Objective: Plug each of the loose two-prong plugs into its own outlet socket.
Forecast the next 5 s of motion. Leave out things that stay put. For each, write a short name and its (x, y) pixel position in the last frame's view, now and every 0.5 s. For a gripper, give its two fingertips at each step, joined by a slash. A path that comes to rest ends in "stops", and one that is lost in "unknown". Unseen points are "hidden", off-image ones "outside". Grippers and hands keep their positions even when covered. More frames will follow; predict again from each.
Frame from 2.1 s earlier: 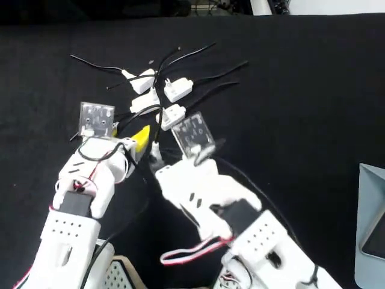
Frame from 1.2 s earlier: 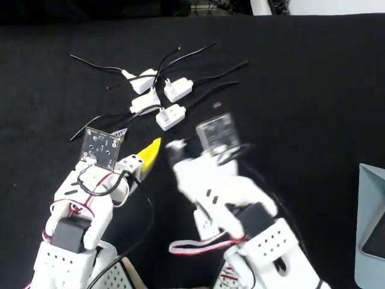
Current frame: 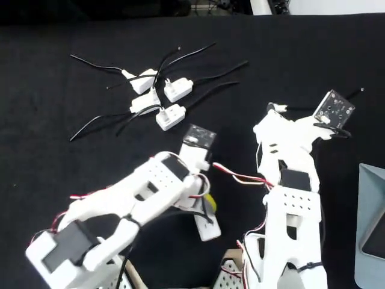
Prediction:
white outlet socket with black cord: (206, 223) (198, 225) (159, 205) (144, 194) (138, 186) (131, 187) (122, 174) (122, 168) (120, 164) (143, 164) (163, 165)
left gripper: (215, 212)/(190, 210) (215, 219)/(190, 218) (174, 201)/(153, 196) (158, 193)/(138, 186) (150, 188)/(131, 181) (143, 193)/(125, 182) (128, 179)/(120, 166) (127, 173)/(119, 160) (125, 170)/(118, 157) (148, 171)/(139, 158) (173, 177)/(155, 159)

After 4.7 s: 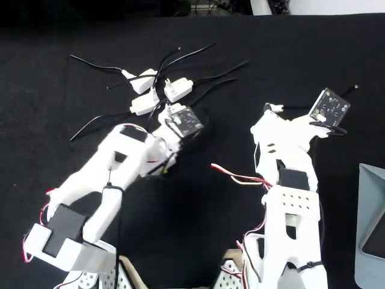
white two-prong plug with black cord: (274, 109) (265, 111) (215, 126) (169, 147) (158, 156) (158, 160) (159, 164) (160, 161) (161, 132) (165, 119) (180, 133)
white outlet socket with black cord: (158, 164) (165, 164) (165, 163) (165, 163) (165, 163) (167, 163) (170, 164) (172, 159) (175, 133) (178, 122) (183, 132)
left gripper: (164, 173)/(154, 159) (170, 175)/(149, 159) (141, 163)/(111, 163) (119, 165)/(89, 168) (116, 165)/(86, 168) (116, 166)/(86, 169) (116, 166)/(86, 169) (116, 166)/(86, 169) (116, 166)/(86, 169) (113, 164)/(83, 167) (96, 157)/(70, 158)
right gripper: (267, 105)/(275, 112) (258, 109)/(266, 114) (208, 127)/(217, 128) (164, 151)/(173, 148) (153, 160)/(163, 156) (153, 164)/(163, 159) (154, 169)/(164, 163) (155, 166)/(165, 161) (157, 137)/(166, 132) (163, 124)/(174, 120) (193, 136)/(203, 133)

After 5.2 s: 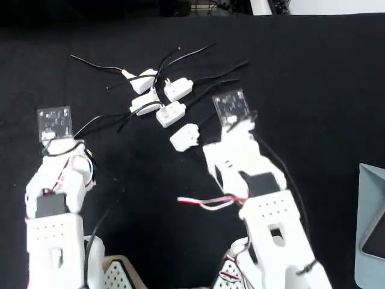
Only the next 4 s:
white two-prong plug with black cord: (186, 139) (186, 145) (185, 146) (188, 147) (188, 148) stops
left gripper: (89, 154)/(64, 154) (81, 156)/(67, 156) (109, 160)/(70, 158) (109, 160)/(70, 158) (110, 165)/(71, 162) (112, 188)/(78, 184) (86, 187)/(78, 185) stops
right gripper: (205, 141)/(215, 138) (210, 156)/(218, 154) (213, 169)/(221, 166) (233, 174)/(242, 172) (232, 185)/(240, 183) (235, 187)/(244, 185) (241, 185)/(250, 184) stops

